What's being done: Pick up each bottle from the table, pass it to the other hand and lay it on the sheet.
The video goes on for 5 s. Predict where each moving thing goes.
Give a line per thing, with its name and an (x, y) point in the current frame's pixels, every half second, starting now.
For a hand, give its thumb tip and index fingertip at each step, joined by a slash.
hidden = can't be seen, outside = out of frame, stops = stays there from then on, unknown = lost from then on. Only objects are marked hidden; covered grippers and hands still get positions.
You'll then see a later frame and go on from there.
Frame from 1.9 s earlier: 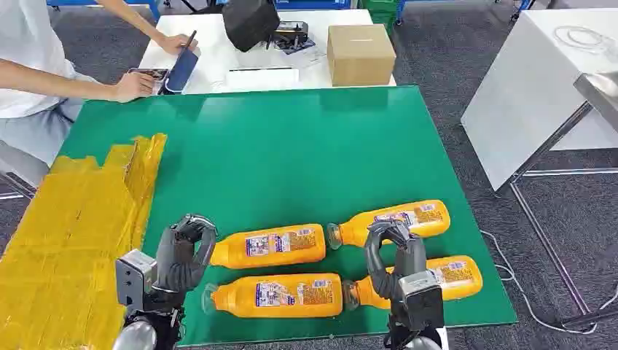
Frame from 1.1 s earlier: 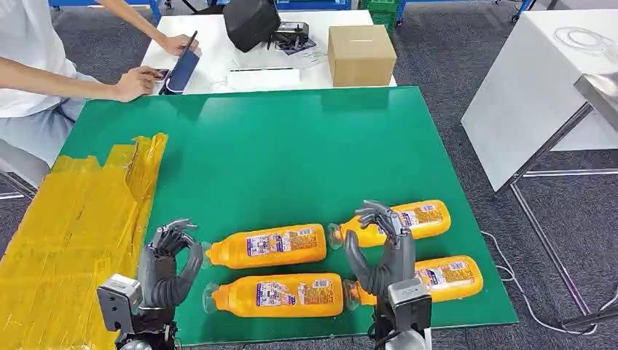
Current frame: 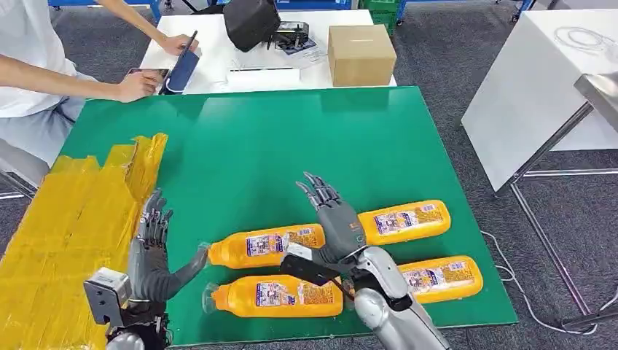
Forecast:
orange bottle: (265, 247) (265, 247) (265, 247) (262, 244) (265, 219) (269, 195) (265, 191) (257, 199) (249, 207) (243, 212) (237, 217)
left robot hand: (206, 248)/(160, 190) (204, 245)/(157, 188) (203, 239)/(156, 179) (206, 234)/(160, 174) (212, 240)/(168, 179) (218, 246)/(176, 184) (228, 248)/(188, 186) (241, 247)/(205, 187) (254, 247)/(221, 188) (255, 242)/(230, 186) (253, 237)/(237, 184)
right robot hand: (290, 246)/(297, 184) (282, 248)/(288, 189) (273, 255)/(269, 200) (273, 259)/(272, 211) (285, 243)/(287, 195) (297, 227)/(302, 180) (294, 227)/(301, 180) (281, 239)/(290, 191) (268, 251)/(279, 202) (261, 257)/(273, 208) (256, 261)/(268, 213)

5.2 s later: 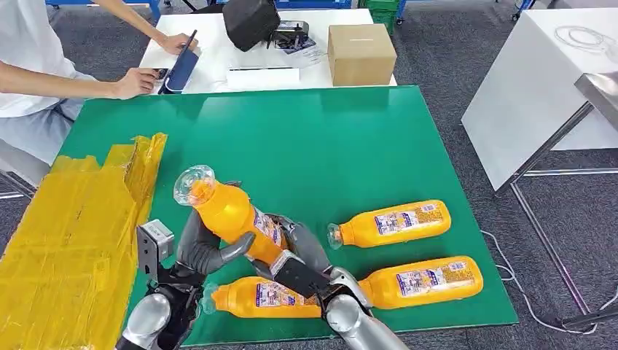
orange bottle: (235, 219) (212, 210) (181, 197) (168, 202) (130, 212) (115, 221) (106, 230) stops
left robot hand: (252, 235)/(239, 183) (235, 225)/(210, 179) (209, 212)/(171, 171) (191, 218)/(171, 170) (154, 226)/(152, 181) (141, 235)/(144, 192) (133, 242)/(138, 202) (133, 248)/(138, 205) (147, 243)/(133, 197) (161, 226)/(114, 176) (164, 214)/(102, 166)
right robot hand: (254, 263)/(267, 216) (262, 260)/(281, 200) (276, 253)/(310, 178) (282, 251)/(320, 174) (286, 250)/(329, 169) (286, 249)/(328, 168) (284, 249)/(326, 167) (281, 252)/(315, 172) (272, 269)/(287, 193) (270, 292)/(263, 222) (278, 303)/(255, 242)

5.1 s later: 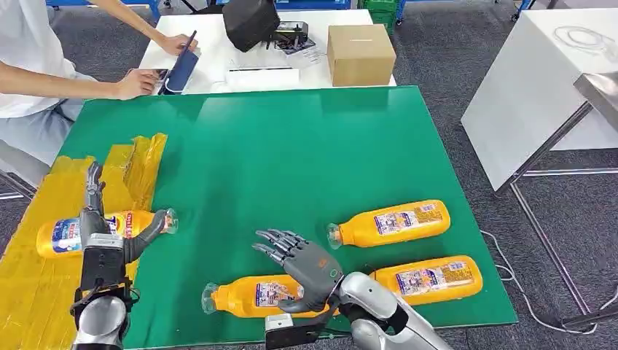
orange bottle: (105, 233) (105, 231) (104, 229) (100, 227) (86, 208) (66, 128) (85, 81) (132, 77) stops
orange bottle: (275, 296) (275, 295) (275, 294) (275, 293) (275, 292) (275, 295) (274, 298) (274, 299) (276, 292) (279, 286) (273, 279)
left robot hand: (164, 212)/(99, 164) (166, 211)/(102, 164) (167, 210)/(104, 164) (168, 210)/(106, 165) (168, 211)/(107, 165) (169, 212)/(109, 166) (171, 211)/(112, 165) (175, 209)/(117, 162) (176, 210)/(119, 164) (176, 214)/(120, 168) (177, 218)/(121, 173)
right robot hand: (280, 306)/(253, 246) (282, 302)/(255, 245) (283, 298)/(256, 244) (285, 294)/(258, 241) (287, 282)/(260, 230) (286, 283)/(262, 230) (283, 303)/(254, 250) (281, 331)/(241, 278) (310, 318)/(270, 272) (319, 309)/(282, 267) (309, 294)/(279, 248)
human hand on the left: (147, 73)/(159, 75) (119, 118)/(121, 127) (91, 164)/(83, 178) (66, 201)/(51, 224) (67, 178)/(48, 211) (80, 129)/(79, 150) (102, 103)/(118, 118) (131, 97)/(149, 118) (120, 78)/(128, 94) (116, 71)/(126, 86) (116, 71)/(126, 85)

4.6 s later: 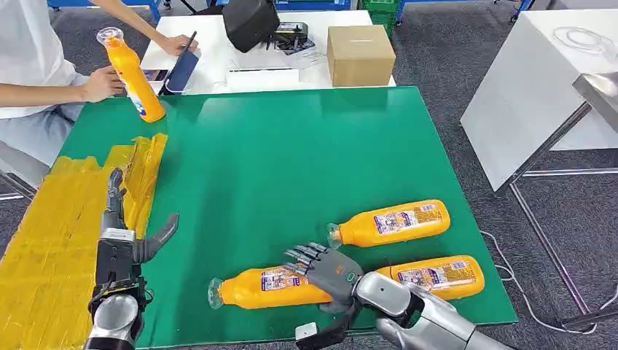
orange bottle: (279, 285) (271, 277) (266, 264) (264, 253) (269, 246) (284, 213) (291, 198) (291, 190) (287, 183) (246, 207) (212, 228)
left robot hand: (176, 215)/(120, 169) (178, 219)/(122, 174) (190, 215)/(137, 167) (201, 211)/(150, 162) (200, 214)/(150, 167) (194, 216)/(146, 171) (200, 222)/(159, 172) (224, 240)/(202, 176) (243, 254)/(239, 179) stops
right robot hand: (320, 307)/(283, 266) (307, 291)/(278, 243) (299, 278)/(276, 232) (295, 268)/(277, 228) (297, 267)/(283, 224) (308, 247)/(309, 199) (311, 237)/(319, 189) (298, 230)/(316, 186) (284, 224)/(310, 182) (260, 248)/(275, 199) (240, 268)/(245, 213)

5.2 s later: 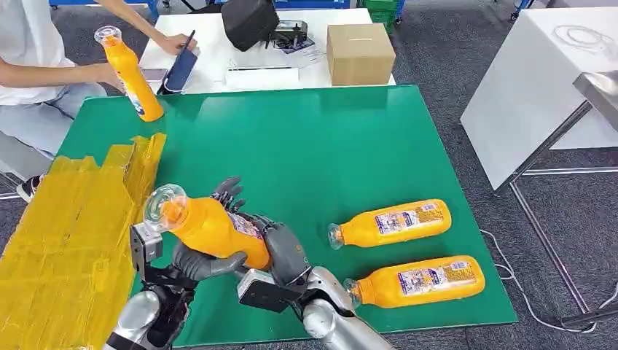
orange bottle: (210, 229) (203, 224) (196, 222) (159, 212) (143, 215) (113, 234) (124, 230) (123, 232) (135, 223) (132, 236) (66, 224)
left robot hand: (245, 255)/(239, 179) (238, 248)/(224, 201) (232, 245)/(214, 203) (191, 228)/(180, 188) (157, 235)/(162, 194) (131, 251)/(133, 210) (132, 251)/(130, 201) (134, 254)/(127, 203) (141, 221)/(70, 174) (170, 230)/(107, 168) (189, 233)/(134, 162)
right robot hand: (238, 270)/(241, 215) (230, 268)/(238, 214) (222, 266)/(231, 214) (256, 257)/(284, 184) (294, 232)/(351, 153) (306, 234)/(364, 154) (311, 229)/(370, 154) (312, 230)/(370, 154) (305, 234)/(339, 161) (350, 238)/(351, 174) (377, 229)/(381, 177)
human hand on the left: (121, 70)/(127, 89) (121, 69)/(126, 88) (118, 88)/(122, 97) (118, 91)/(122, 99) (115, 92)/(120, 101) (113, 92)/(115, 102) (113, 92)/(116, 101) (98, 99)/(102, 104) (90, 174)/(73, 189) (97, 186)/(88, 214) (60, 188)/(76, 208)

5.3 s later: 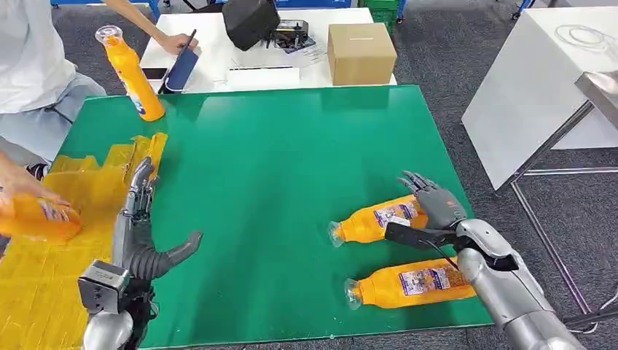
orange bottle: (27, 217) (86, 116) (120, 102) stops
orange bottle: (390, 218) (389, 218) (387, 212) (370, 197) (346, 192) (324, 190) (297, 192) (267, 196) (249, 209) (239, 216) (241, 214)
left robot hand: (200, 234)/(151, 159) (208, 231)/(159, 156) (209, 230)/(160, 156) (216, 239)/(176, 161) (229, 232)/(199, 157) (240, 226)/(219, 152) (254, 232)/(238, 156) (260, 234)/(238, 160) (260, 233)/(242, 158) (260, 231)/(249, 169) (260, 227)/(259, 190)
right robot hand: (394, 224)/(399, 179) (396, 235)/(385, 189) (389, 233)/(380, 195) (372, 221)/(366, 178) (341, 214)/(356, 178) (312, 210)/(345, 180) (287, 215)/(318, 182) (266, 226)/(289, 185) (254, 242)/(271, 197) (247, 250)/(262, 205) (247, 248)/(264, 204)
human hand on the left: (39, 189)/(70, 205) (85, 131)/(110, 153) (118, 122)/(139, 140) (100, 99)/(105, 110) (103, 93)/(110, 103) (104, 88)/(113, 98) stops

